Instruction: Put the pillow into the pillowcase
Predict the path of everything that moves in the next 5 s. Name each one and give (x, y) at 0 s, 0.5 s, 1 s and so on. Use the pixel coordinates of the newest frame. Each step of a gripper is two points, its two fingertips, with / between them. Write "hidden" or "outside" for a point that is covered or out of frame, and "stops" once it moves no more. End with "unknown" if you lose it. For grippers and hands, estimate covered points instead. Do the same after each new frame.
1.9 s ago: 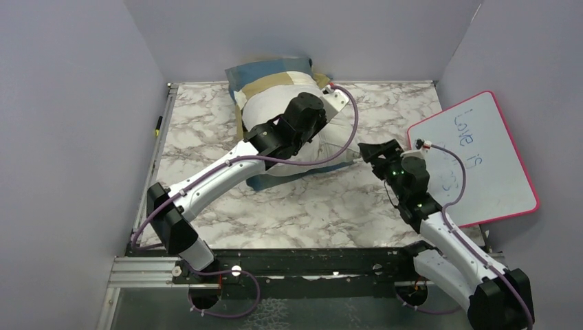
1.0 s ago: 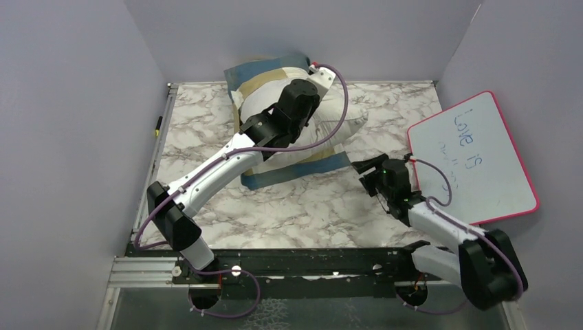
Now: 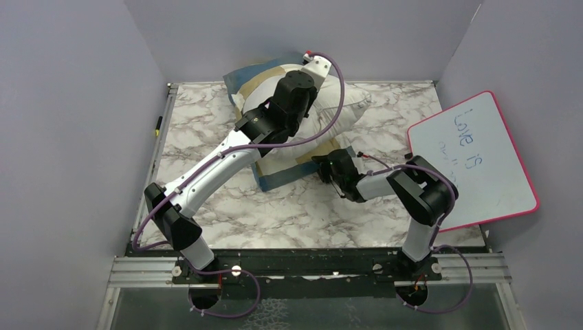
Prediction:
white pillow: (302, 115) (310, 123) (317, 142) (318, 153) (319, 155) (315, 116) (310, 68) (317, 66) (290, 62) (305, 84) (320, 106)
blue and tan checked pillowcase: (286, 123) (297, 132) (301, 135) (302, 136) (302, 137) (312, 131) (323, 123) (330, 132) (333, 142) (304, 165) (274, 188)
robot's left gripper: (299, 89)/(300, 90) (298, 93)/(298, 93) (304, 119)/(320, 130) (251, 94)/(270, 101) (276, 112)/(291, 128) (282, 108)/(282, 108) (281, 105)/(281, 105) (289, 106)/(289, 106) (297, 126)/(297, 126) (281, 89)/(281, 89) (291, 109)/(291, 109)
robot's right gripper: (315, 157)/(317, 165) (329, 155)/(329, 155) (331, 173)/(331, 173) (330, 177)/(330, 177) (331, 177)/(331, 177) (336, 164)/(336, 164) (340, 61)/(340, 61) (343, 54)/(343, 54) (354, 20)/(354, 20) (338, 56)/(338, 56) (331, 96)/(331, 96)

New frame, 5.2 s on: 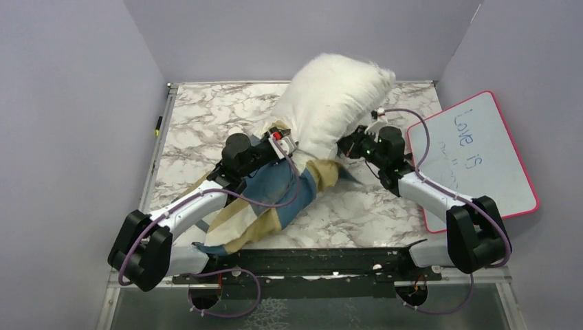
white pillow: (326, 115) (324, 134) (329, 127) (337, 119) (337, 121) (336, 119) (339, 113) (338, 115) (335, 120) (325, 122) (315, 151)
blue and tan checked pillowcase: (262, 197) (268, 183) (264, 163) (259, 139) (261, 137) (267, 127) (268, 109) (265, 107) (260, 102) (250, 109) (249, 134)
robot's left gripper: (292, 130)/(298, 141) (258, 125)/(276, 132) (261, 159)/(267, 158) (262, 97)/(269, 98) (248, 138)/(260, 136) (258, 150)/(259, 150) (242, 127)/(257, 122) (283, 161)/(300, 162) (304, 151)/(304, 151) (306, 157)/(306, 157) (309, 94)/(309, 94)
robot's right gripper: (335, 140)/(335, 140) (353, 138)/(370, 142) (333, 150)/(345, 148) (288, 179)/(297, 175) (301, 133)/(318, 123) (331, 146)/(343, 142) (305, 155)/(319, 146) (325, 150)/(334, 131) (310, 118)/(310, 118) (305, 124)/(305, 124) (299, 117)/(299, 117)

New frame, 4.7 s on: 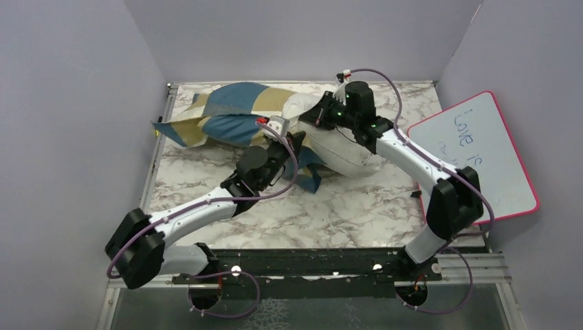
white pillow: (319, 128) (313, 167) (324, 171) (328, 168) (329, 168) (327, 170) stops
blue and tan checked pillowcase: (240, 120) (254, 144) (282, 129) (285, 117) (285, 117) (289, 116) (292, 117) (293, 119) (293, 120) (293, 119) (281, 126)
robot's left gripper: (306, 132)/(306, 132) (315, 100)/(315, 100) (330, 101)/(341, 109) (317, 125)/(330, 142) (329, 129)/(342, 149) (339, 161)/(341, 166) (340, 186)/(340, 186) (329, 175)/(332, 178) (300, 169)/(314, 187) (312, 178)/(312, 178) (316, 196)/(316, 196)
robot's right gripper: (300, 118)/(300, 118) (300, 131)/(300, 131) (345, 144)/(345, 144) (345, 127)/(358, 138) (362, 131)/(378, 141) (358, 176)/(370, 183) (360, 178)/(363, 183) (363, 174)/(366, 179) (367, 163)/(376, 170) (360, 192)/(367, 208) (358, 185)/(358, 195)

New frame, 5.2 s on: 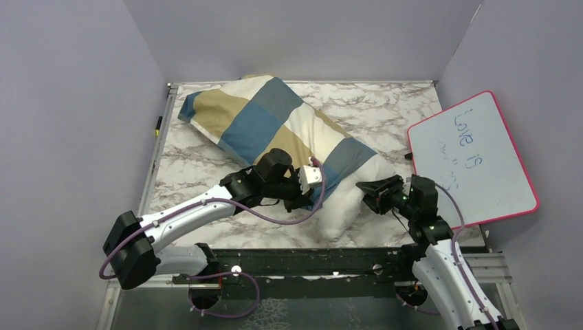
white pillow: (323, 171) (321, 167) (321, 167) (321, 162) (321, 157) (320, 156) (321, 160) (322, 159) (328, 153) (328, 150) (327, 148)
blue and tan checked pillowcase: (272, 132) (272, 133) (273, 136) (271, 129) (268, 122) (267, 121) (274, 131) (275, 133) (274, 126) (273, 123) (273, 121)
robot's left gripper: (314, 202)/(315, 204) (283, 158)/(297, 168) (263, 160)/(276, 162) (278, 177)/(287, 177) (284, 166)/(292, 165) (282, 168)/(290, 167) (278, 175)/(286, 174) (265, 179)/(274, 177) (250, 167)/(259, 166) (258, 172)/(270, 173) (254, 165)/(266, 165)
robot's right gripper: (359, 183)/(360, 192) (368, 167)/(377, 174) (365, 146)/(376, 149) (350, 179)/(357, 186) (318, 170)/(324, 174) (314, 170)/(319, 172) (332, 196)/(333, 195) (335, 176)/(346, 176) (284, 187)/(297, 167) (298, 165)/(299, 163) (296, 161)/(296, 161)

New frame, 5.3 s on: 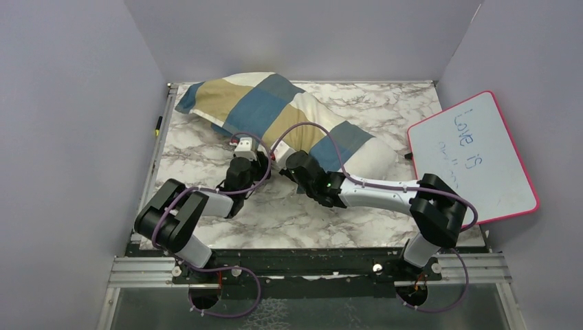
white pillow: (326, 148) (326, 148) (325, 147) (322, 155) (323, 161) (321, 156) (322, 152) (320, 153) stops
blue and tan checked pillowcase: (272, 120) (272, 120) (271, 122) (240, 110) (211, 103) (248, 117) (252, 114) stops
robot's left gripper: (258, 160)/(270, 161) (263, 161)/(271, 161) (283, 173)/(283, 173) (280, 156)/(280, 156) (306, 119)/(306, 119) (305, 93)/(317, 100) (278, 119)/(293, 126) (262, 160)/(280, 162) (262, 171)/(276, 171) (279, 180)/(279, 180) (294, 197)/(294, 197)
robot's right gripper: (296, 160)/(296, 160) (295, 160)/(295, 160) (295, 152)/(295, 152) (292, 142)/(292, 142) (310, 114)/(310, 114) (327, 110)/(344, 118) (323, 117)/(340, 117) (317, 131)/(330, 130) (318, 130)/(330, 129) (320, 130)/(328, 131) (327, 131)/(330, 132)

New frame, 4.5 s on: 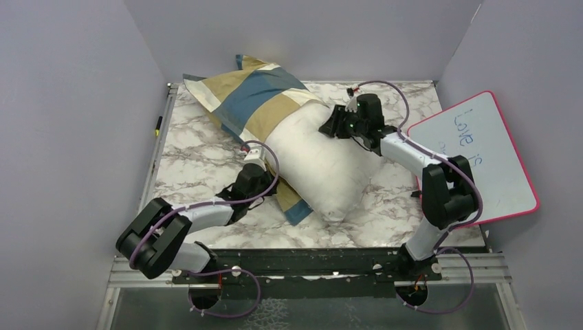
white pillow: (316, 154) (318, 157) (320, 161) (320, 162) (319, 163) (320, 173) (319, 178) (316, 182) (314, 185) stops
blue and tan checked pillowcase: (254, 114) (253, 116) (252, 119) (252, 119) (252, 119) (252, 126) (250, 130) (247, 133) (246, 136) (249, 134) (251, 134)
robot's left gripper: (279, 180)/(279, 180) (294, 197)/(294, 197) (280, 164)/(292, 165) (271, 131)/(289, 139) (264, 123)/(275, 128) (287, 157)/(287, 157) (282, 166)/(282, 167) (282, 142)/(297, 146) (300, 122)/(314, 132) (304, 122)/(304, 122) (318, 140)/(318, 140)
robot's right gripper: (320, 131)/(328, 131) (327, 131)/(330, 132) (326, 131)/(330, 132) (324, 133)/(328, 134) (324, 134)/(327, 134) (325, 141)/(327, 142) (319, 132)/(333, 134) (322, 138)/(329, 139) (315, 148)/(316, 148) stops

